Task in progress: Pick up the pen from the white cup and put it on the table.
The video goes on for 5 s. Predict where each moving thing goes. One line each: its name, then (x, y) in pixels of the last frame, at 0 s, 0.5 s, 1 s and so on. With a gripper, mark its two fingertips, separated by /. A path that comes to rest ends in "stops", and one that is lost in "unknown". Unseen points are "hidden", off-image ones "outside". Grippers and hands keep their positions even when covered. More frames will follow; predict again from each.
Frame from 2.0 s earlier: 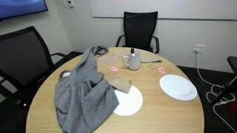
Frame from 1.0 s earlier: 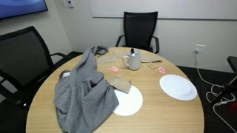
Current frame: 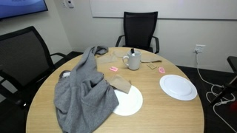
gripper: outside outside (169, 8)/(161, 12) (160, 16)/(151, 20) (152, 24)/(143, 28) (149, 31)/(140, 36) (148, 33)/(140, 38) (147, 36)/(139, 42) (142, 40)/(134, 45) (136, 43)/(129, 46) (136, 45)/(130, 49)

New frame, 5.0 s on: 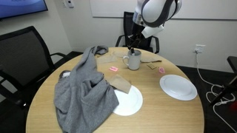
white marker pen with black cap: (134, 58) (134, 58) (134, 58) (134, 58) (134, 58) (134, 58) (134, 57) (134, 46) (133, 36) (133, 36) (143, 40)
gripper: (136, 45)/(130, 49) (137, 47)/(131, 50) (138, 49)/(134, 51) (137, 50)/(135, 51) (136, 49)/(133, 51) (134, 50)/(132, 51) (133, 48)/(131, 49) (134, 37)/(132, 38) (132, 25)/(130, 27) (128, 24)/(126, 25) (138, 30)/(137, 32)

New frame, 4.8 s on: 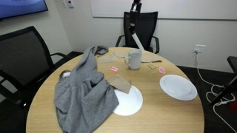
white marker pen with black cap: (137, 40) (153, 42) (156, 44) (157, 47) (159, 51) (160, 56) (159, 63) (154, 71) (149, 77) (148, 82) (149, 84)
gripper: (132, 28)/(131, 30) (145, 32)/(146, 34) (150, 37)/(150, 39) (150, 40)/(151, 42) (150, 43)/(151, 44) (152, 49)/(153, 51) (152, 58)/(153, 60) (147, 67)/(149, 69) (140, 71)/(142, 73) (136, 69)/(141, 76) (130, 62)/(137, 73)

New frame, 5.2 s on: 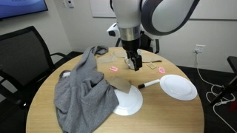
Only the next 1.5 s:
gripper: (129, 59)/(136, 70) (131, 49)/(140, 61) (136, 37)/(146, 50) (139, 36)/(150, 49)

